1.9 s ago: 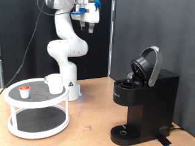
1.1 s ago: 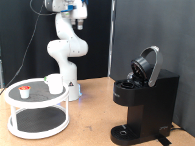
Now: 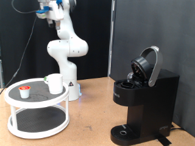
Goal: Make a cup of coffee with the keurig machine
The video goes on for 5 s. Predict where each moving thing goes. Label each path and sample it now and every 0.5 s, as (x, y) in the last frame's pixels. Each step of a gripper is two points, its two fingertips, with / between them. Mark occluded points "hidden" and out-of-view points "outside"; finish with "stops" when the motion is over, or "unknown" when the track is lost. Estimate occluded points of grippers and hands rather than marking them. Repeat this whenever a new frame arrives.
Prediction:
gripper: (52, 28)/(57, 30) (37, 27)/(43, 28) (32, 28)/(34, 29) (31, 30)/(33, 32) (26, 40)/(28, 42) (23, 56)/(25, 59) (24, 63)/(26, 67) (23, 68)/(25, 73) (23, 76)/(24, 81) (22, 82)/(23, 87) (22, 87)/(23, 92)

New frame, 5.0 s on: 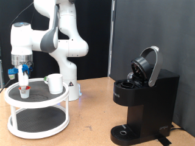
white coffee pod with red lid: (25, 92) (25, 92) (25, 92) (25, 92) (25, 89) (25, 83) (35, 79) (52, 77) (67, 74) (81, 71) (98, 64)
gripper: (22, 87)/(23, 92) (24, 88)/(24, 93) (25, 88)/(25, 94) (25, 89)/(25, 92) (25, 86)/(25, 89) (21, 78)/(22, 80) (33, 77)/(32, 79) (51, 74)/(52, 76) (61, 74)/(62, 75) (78, 69)/(79, 71) (97, 63)/(99, 64)

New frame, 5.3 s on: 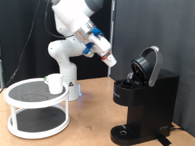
white coffee pod with red lid: (109, 59) (116, 57) (118, 62) (121, 70) (124, 76) (126, 81) (126, 82) stops
gripper: (107, 59)/(110, 60) (114, 57)/(118, 57) (115, 60)/(119, 62) (119, 68)/(122, 70) (121, 74)/(125, 77) (123, 78)/(127, 81) (124, 80)/(128, 83) (123, 80)/(129, 85) (123, 79)/(131, 84) (123, 73)/(131, 78) (122, 74)/(130, 79)

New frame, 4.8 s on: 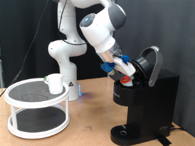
gripper: (122, 73)/(130, 78) (122, 75)/(130, 80) (124, 77)/(132, 82) (123, 75)/(130, 79) (122, 72)/(129, 75) (117, 60)/(123, 61) (116, 49)/(122, 49) (121, 45)/(128, 44) (136, 36)/(145, 34) (151, 32)/(161, 30) (152, 31)/(162, 31)

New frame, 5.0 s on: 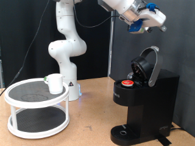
black Keurig lid with silver handle: (147, 66) (147, 66) (147, 66) (147, 66) (147, 66) (147, 66) (147, 66) (146, 66) (143, 67) (139, 70) (137, 72)
gripper: (152, 31)/(162, 31) (155, 30)/(167, 30) (160, 32)/(171, 31) (161, 34)/(171, 33) (163, 38)/(165, 38) (161, 44)/(161, 44) (159, 46)/(159, 46) (157, 47)/(157, 47) (151, 47)/(151, 47) (139, 49)/(139, 49) (128, 56)/(128, 56)

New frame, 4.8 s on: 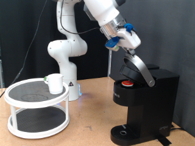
black Keurig lid with silver handle: (137, 71) (136, 74) (135, 77) (134, 80) stops
gripper: (132, 54)/(132, 54) (122, 62)/(122, 62) (117, 74)/(117, 74) (116, 83)/(116, 83) (116, 83)/(116, 83) (113, 79)/(113, 79) (110, 72)/(110, 72) (107, 73)/(107, 73) (99, 70)/(99, 70) (97, 67)/(97, 67) (87, 61)/(87, 61)

